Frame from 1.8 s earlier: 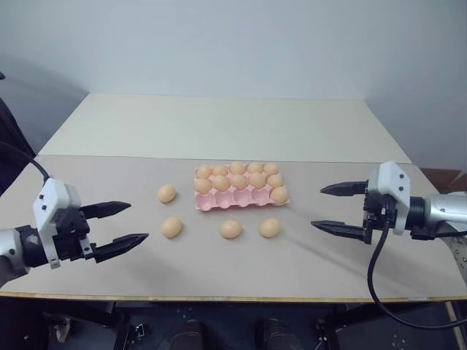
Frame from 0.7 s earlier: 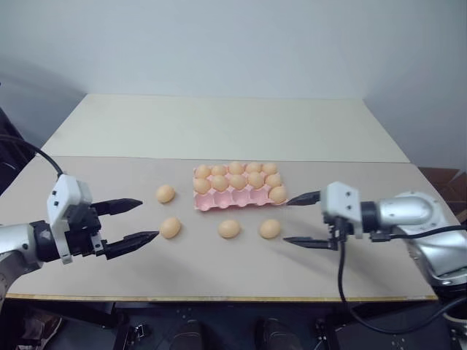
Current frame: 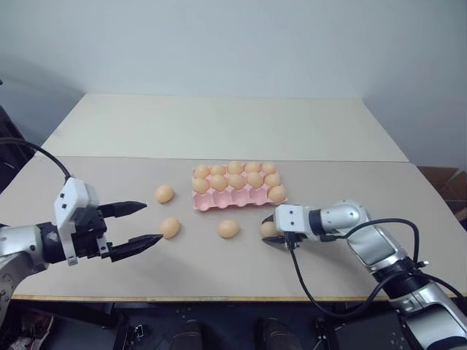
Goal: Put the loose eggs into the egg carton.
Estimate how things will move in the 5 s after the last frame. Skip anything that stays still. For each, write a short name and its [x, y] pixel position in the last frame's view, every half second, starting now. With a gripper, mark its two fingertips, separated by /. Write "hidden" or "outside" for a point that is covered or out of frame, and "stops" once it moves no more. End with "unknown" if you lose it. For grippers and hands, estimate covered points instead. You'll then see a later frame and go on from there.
brown egg: [270, 230] [252, 188] [255, 191] [254, 192] [253, 193] [252, 193] hidden hidden [254, 192] stops
brown egg: [228, 229] [228, 229] [223, 229] [223, 229] [223, 229] [223, 229] [221, 212] [228, 196] [234, 195] stops
left gripper: [147, 206]/[163, 236] [147, 203]/[165, 233] [143, 203]/[161, 234] [135, 205]/[153, 235] [127, 206]/[145, 235] [125, 206]/[144, 236] [126, 205]/[146, 236] [126, 204]/[146, 235] [124, 209]/[143, 238] [128, 212]/[147, 239] [139, 211]/[158, 234]
right gripper: [262, 222]/[261, 240] [245, 179]/[242, 196] [250, 169]/[240, 198] [247, 179]/[241, 211] [245, 189]/[242, 224] [228, 207]/[227, 236] [217, 200]/[213, 221] [224, 181]/[217, 204] [260, 171]/[252, 202] [285, 175]/[279, 210] [291, 186]/[288, 223]

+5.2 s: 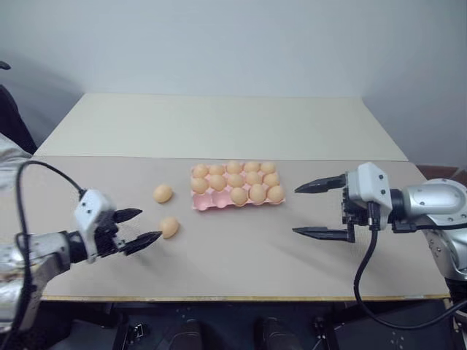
brown egg: [169, 227] [163, 225] [154, 224] [192, 190] [216, 193] [218, 198] stops
left gripper: [143, 211]/[163, 233] [161, 217]/[180, 234] [151, 217]/[168, 226] [189, 183]/[206, 195] [208, 178]/[224, 193] [198, 164]/[216, 185] [115, 202]/[133, 227] [119, 206]/[140, 229] [133, 191]/[154, 206] [148, 186]/[165, 197] [162, 180]/[177, 187]
right gripper: [294, 191]/[292, 229] [289, 193]/[287, 234] [290, 192]/[287, 233] [289, 192]/[285, 232] [288, 192]/[284, 233] [289, 190]/[283, 231] [293, 181]/[287, 217] [293, 186]/[286, 221] [289, 183]/[282, 218] [288, 181]/[279, 216] [286, 179]/[277, 215]

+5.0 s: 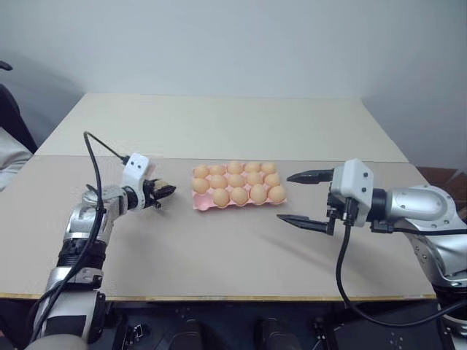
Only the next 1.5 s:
brown egg: [160, 188] [176, 185] [189, 193] [199, 199]
left gripper: [162, 180]/[177, 187] [157, 175]/[175, 186] [145, 180]/[165, 196] [123, 192]/[147, 214]

